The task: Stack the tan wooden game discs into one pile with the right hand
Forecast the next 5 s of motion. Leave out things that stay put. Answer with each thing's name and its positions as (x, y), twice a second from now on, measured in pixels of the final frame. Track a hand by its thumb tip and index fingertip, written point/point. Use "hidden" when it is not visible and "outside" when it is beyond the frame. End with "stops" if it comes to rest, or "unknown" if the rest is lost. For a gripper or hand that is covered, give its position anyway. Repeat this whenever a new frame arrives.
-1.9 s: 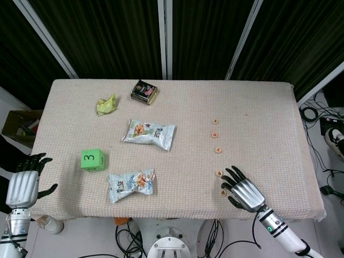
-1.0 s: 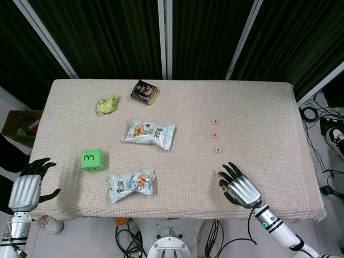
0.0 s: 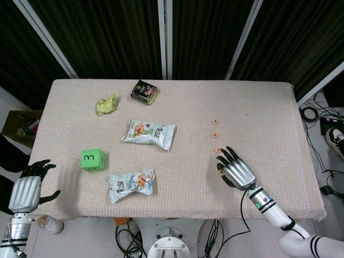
tan wooden game disc: (218, 150) (218, 150) (218, 150) (218, 150) (218, 150) (219, 151) (224, 158) (224, 166) (221, 172) stops
right robot hand: (223, 176)/(219, 169) (221, 177)/(218, 169) (221, 176)/(217, 168) (234, 166)/(229, 155) (228, 155)/(223, 143) (220, 155)/(216, 147) (225, 162)/(221, 154) (226, 170)/(222, 162) (223, 176)/(219, 169) stops

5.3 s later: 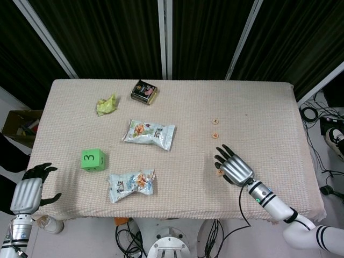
tan wooden game disc: (215, 135) (215, 135) (215, 135) (215, 135) (215, 135) (216, 139) (219, 156) (221, 171) stops
right robot hand: (223, 176)/(218, 168) (225, 172)/(219, 163) (223, 157)/(218, 146) (217, 143)/(213, 133) (216, 139)/(212, 131) (217, 142)/(214, 135) (219, 160)/(216, 152) (223, 175)/(219, 167) (223, 175)/(219, 168) (223, 175)/(218, 168) (227, 167)/(221, 159)

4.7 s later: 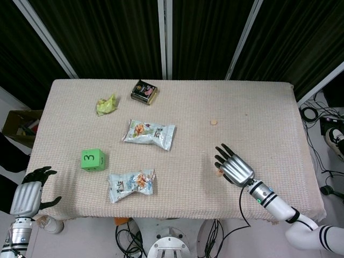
tan wooden game disc: (213, 122) (213, 122) (213, 122) (214, 124) hidden hidden (221, 128) stops
right robot hand: (224, 175)/(218, 168) (229, 162)/(223, 153) (222, 137)/(216, 124) (214, 128)/(207, 115) (212, 130)/(206, 117) (217, 134)/(211, 121) (223, 139)/(217, 125) (222, 138)/(216, 124) (220, 137)/(214, 124) (220, 137)/(214, 124) (222, 134)/(216, 120)

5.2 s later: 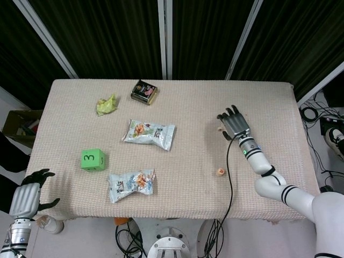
tan wooden game disc: (220, 129) (220, 128) (219, 126) (219, 126) (219, 126) (218, 126) (219, 141) (222, 165) (222, 170) stops
right robot hand: (223, 132)/(218, 118) (220, 128)/(216, 114) (221, 130)/(216, 117) (221, 130)/(218, 121) (218, 130)/(216, 122) (218, 130)/(215, 123) (219, 144)/(216, 137) (222, 167)/(217, 159) (223, 174)/(216, 166) (223, 175)/(217, 167) (223, 173)/(215, 163)

